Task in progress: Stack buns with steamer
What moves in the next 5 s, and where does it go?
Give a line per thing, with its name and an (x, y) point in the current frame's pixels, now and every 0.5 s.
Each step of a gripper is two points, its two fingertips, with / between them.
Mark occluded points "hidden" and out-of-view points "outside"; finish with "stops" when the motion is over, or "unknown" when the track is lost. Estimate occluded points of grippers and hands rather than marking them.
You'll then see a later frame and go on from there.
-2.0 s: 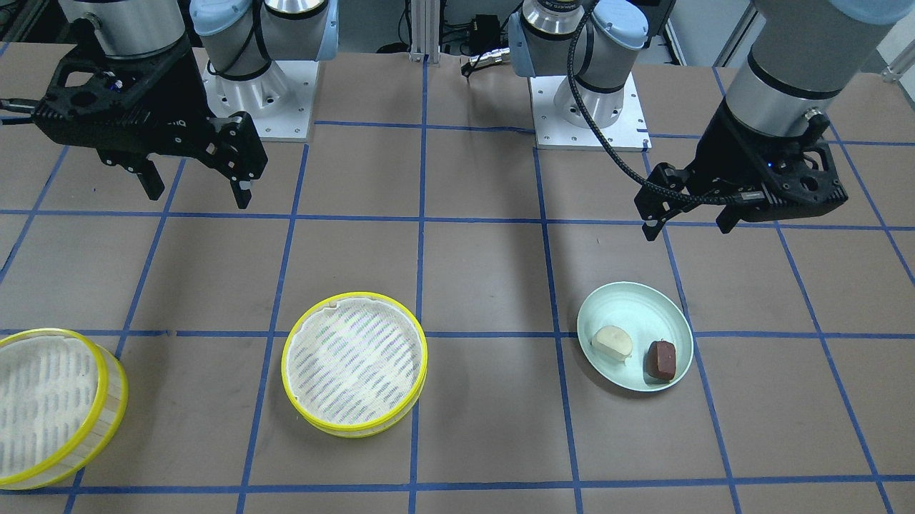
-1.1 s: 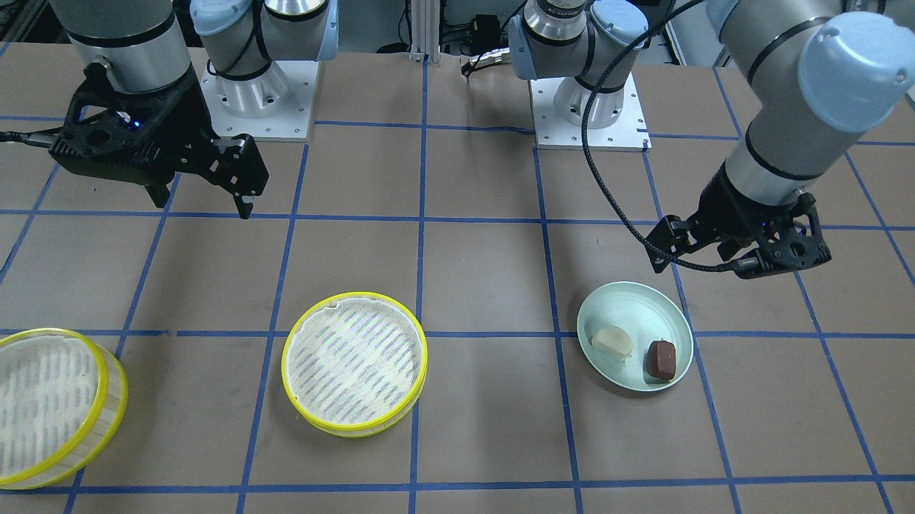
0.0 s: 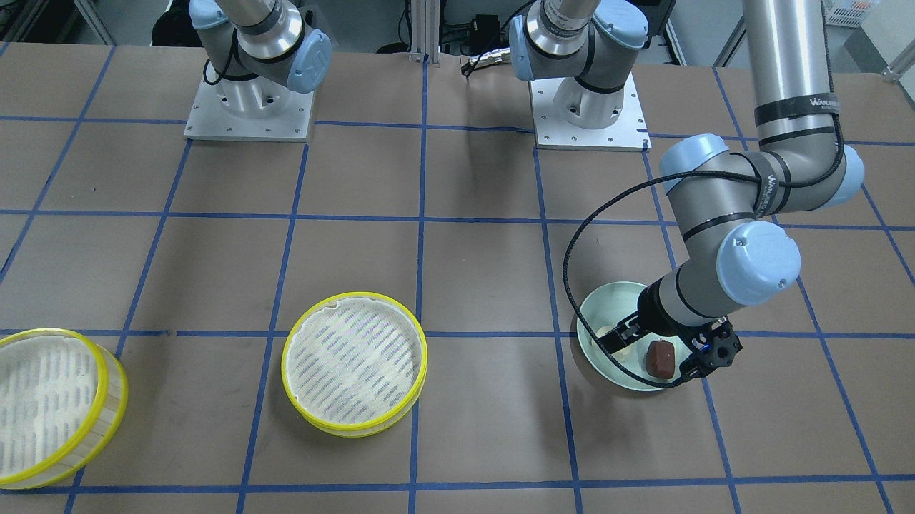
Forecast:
white bun: (612, 343) (612, 343) (612, 343) (600, 354) (583, 370) hidden hidden hidden (405, 347) stops
yellow-rimmed steamer tray: (43, 408) (43, 408) (43, 408) (43, 408) (44, 406) (46, 398) (45, 388) (41, 376) (79, 375) (172, 388) (259, 386)
robot's left gripper: (647, 317)/(608, 344) (640, 329)/(605, 354) (623, 339)/(608, 350) (634, 360)/(630, 364) (543, 366)/(538, 369) (427, 363)/(423, 364) (401, 351)/(391, 354) (412, 341)/(375, 354) (446, 342)/(391, 358) (620, 361)/(561, 370) (714, 367)/(653, 364)
robot's right gripper: outside outside outside outside outside outside outside outside outside (50, 372)/(44, 371) (219, 361)/(213, 359)

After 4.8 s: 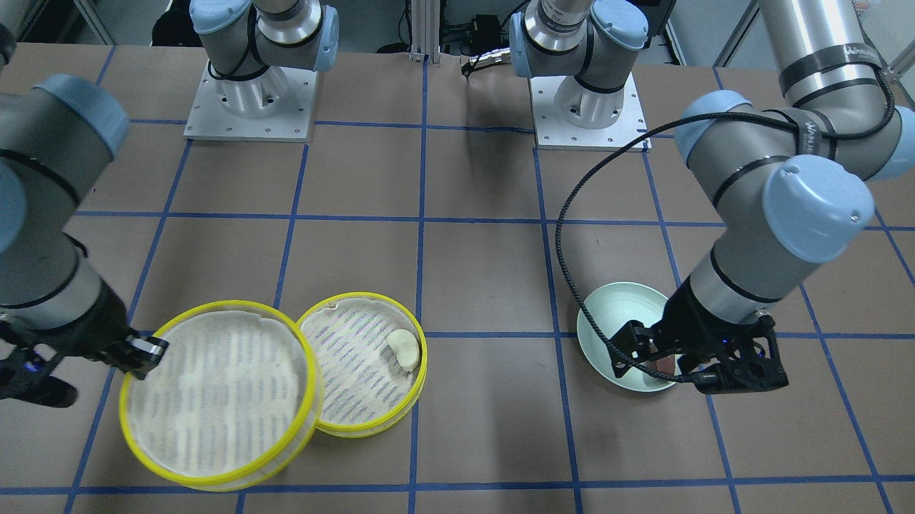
brown bun: (661, 360) (661, 360) (661, 361) (663, 364) (665, 366) (673, 373) (680, 377) (686, 380) (607, 377) (527, 374) (455, 367)
yellow-rimmed steamer tray: (222, 395) (301, 374) (336, 363) (340, 360) (345, 356) (348, 351) stops
robot's left gripper: (688, 367)/(627, 369) (721, 372)/(662, 363) (704, 376)/(650, 363) (693, 368)/(645, 358) (675, 362)/(657, 358) (678, 367)/(671, 366) (689, 374)/(684, 374) (691, 376)/(686, 376) (692, 383)/(687, 383) (573, 381)/(568, 383) (452, 360)/(447, 362)
robot's right gripper: (145, 372)/(139, 370) (256, 347)/(250, 345) (270, 338)/(264, 336) (274, 334)/(269, 332) (277, 331)/(272, 329) (285, 326)/(280, 324) (287, 319)/(282, 317) (296, 324)/(269, 314) (290, 320)/(230, 301) (268, 223)/(195, 211) (272, 198)/(197, 191)

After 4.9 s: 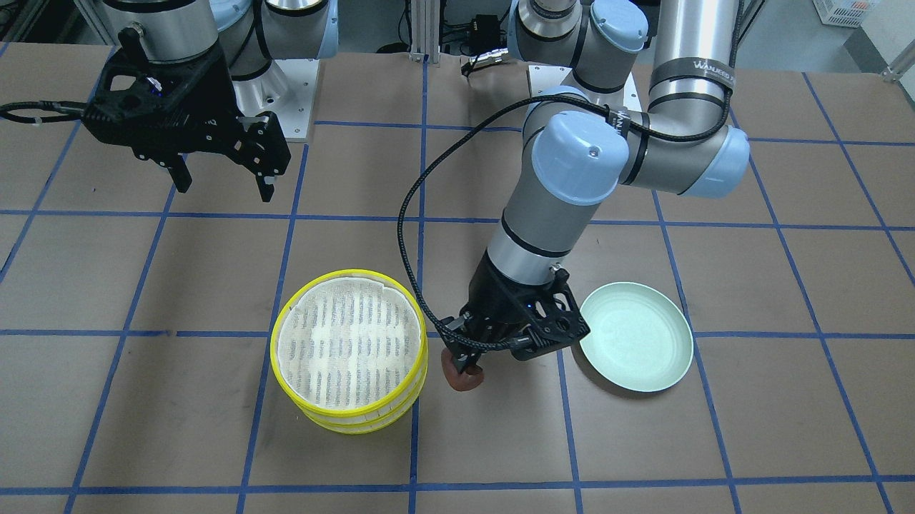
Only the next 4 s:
brown bun: (462, 371) (423, 347) (391, 337) (364, 338) (339, 338) stops
robot's left gripper: (468, 365)/(464, 367) (412, 337)/(408, 339) (418, 323)/(390, 333) (436, 315)/(383, 332) (563, 340)/(502, 348) (688, 294)/(625, 301) (713, 221)/(647, 228) (702, 205)/(637, 215) (694, 206)/(628, 214)

